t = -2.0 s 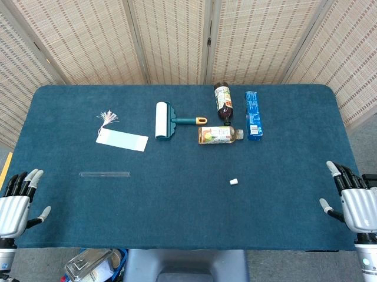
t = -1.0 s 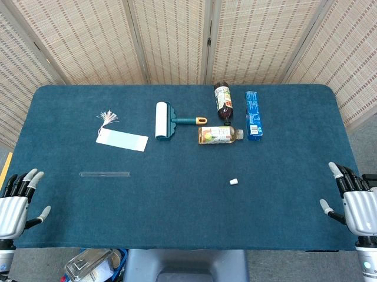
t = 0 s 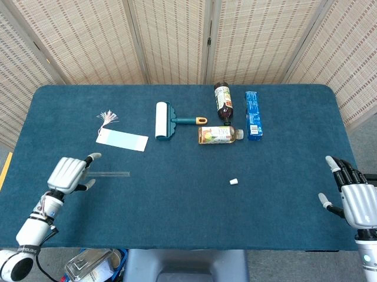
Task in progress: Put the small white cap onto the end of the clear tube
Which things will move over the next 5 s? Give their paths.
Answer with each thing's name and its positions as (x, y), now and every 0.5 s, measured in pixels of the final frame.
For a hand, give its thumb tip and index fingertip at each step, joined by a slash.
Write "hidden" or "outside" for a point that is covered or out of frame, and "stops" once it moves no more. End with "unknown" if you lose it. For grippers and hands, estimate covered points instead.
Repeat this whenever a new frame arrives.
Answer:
left robot hand: (94, 180)/(100, 155) (107, 178)/(110, 162) (112, 178)/(113, 167) (111, 177)/(112, 169) (111, 176)/(111, 170) (111, 177)/(111, 170) (111, 174)/(112, 167) (114, 178)/(115, 170) (115, 181)/(116, 173) (115, 183)/(116, 176) (115, 184)/(116, 177)
right robot hand: (320, 194)/(327, 157) (319, 192)/(326, 155) (320, 192)/(326, 154) (321, 192)/(328, 155) (322, 192)/(328, 154) (322, 192)/(329, 154) (315, 186)/(315, 153) (286, 186)/(275, 163) (266, 190)/(253, 173) (255, 192)/(241, 178) (247, 193)/(233, 180)

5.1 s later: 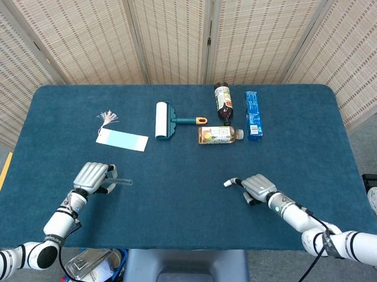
clear test tube: (105, 180) (105, 181) (104, 181) (105, 182) (104, 183) (104, 183) (104, 184) (103, 184) (102, 184) (103, 178) (121, 171)
small white cap: (227, 183) (224, 185) (223, 185) (223, 185) (223, 185) (223, 185) (223, 185) (223, 185) (223, 186) (222, 175) (205, 168)
left robot hand: (115, 184)/(115, 177) (114, 185)/(115, 177) (114, 184)/(114, 177) (115, 186)/(115, 178) (114, 187)/(114, 179) (113, 187)/(114, 180) (113, 187)/(114, 180) (112, 187)/(113, 180) (111, 187)/(112, 180) (113, 181)/(114, 173) (132, 173)/(133, 165)
right robot hand: (245, 193)/(231, 180) (241, 194)/(227, 182) (244, 190)/(229, 175) (246, 196)/(232, 160) (237, 191)/(230, 177) (229, 190)/(222, 178) (227, 190)/(222, 181) (225, 188)/(222, 182) (225, 188)/(222, 183) (224, 179)/(221, 171) (208, 172)/(205, 163)

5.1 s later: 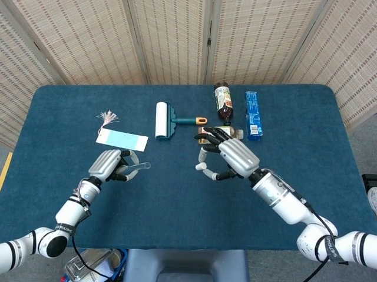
clear test tube: (125, 170) (138, 170) (145, 170) (149, 170) (152, 171) (153, 172) (153, 173) (154, 174) (154, 175) (152, 173) (137, 168)
small white cap: (201, 166) (188, 165) (182, 165) (178, 163) (176, 164) (176, 165) (175, 165) (175, 166) (175, 166) (174, 167) (163, 167)
left robot hand: (137, 171)/(137, 163) (151, 172)/(151, 163) (156, 171)/(156, 162) (160, 171)/(160, 163) (162, 172)/(162, 164) (163, 173)/(163, 165) (164, 174)/(164, 166) (165, 175)/(165, 167) (165, 175)/(165, 167) (162, 174)/(162, 167) (146, 172)/(147, 165)
right robot hand: (204, 170)/(201, 162) (192, 169)/(188, 160) (185, 169)/(182, 160) (181, 168)/(178, 159) (180, 169)/(176, 159) (179, 169)/(176, 160) (178, 169)/(175, 160) (178, 169)/(175, 161) (178, 170)/(175, 162) (180, 172)/(170, 155) (193, 167)/(180, 139)

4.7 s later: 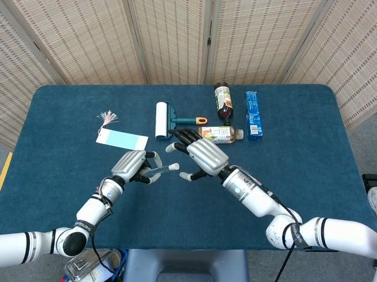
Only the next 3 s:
clear test tube: (150, 172) (133, 167) (135, 169) (138, 170) stops
small white cap: (174, 167) (159, 168) (161, 174) stops
left robot hand: (160, 174)/(160, 166) (142, 171)/(143, 164) (141, 173)/(143, 166) (143, 174)/(145, 167) (139, 173)/(144, 157) (92, 174)/(93, 156) (57, 176)/(55, 156)
right robot hand: (181, 174)/(167, 150) (202, 164)/(189, 134) (227, 160)/(218, 127) (234, 158)/(226, 123) (248, 157)/(242, 121) (286, 170)/(284, 137) (312, 181)/(312, 149)

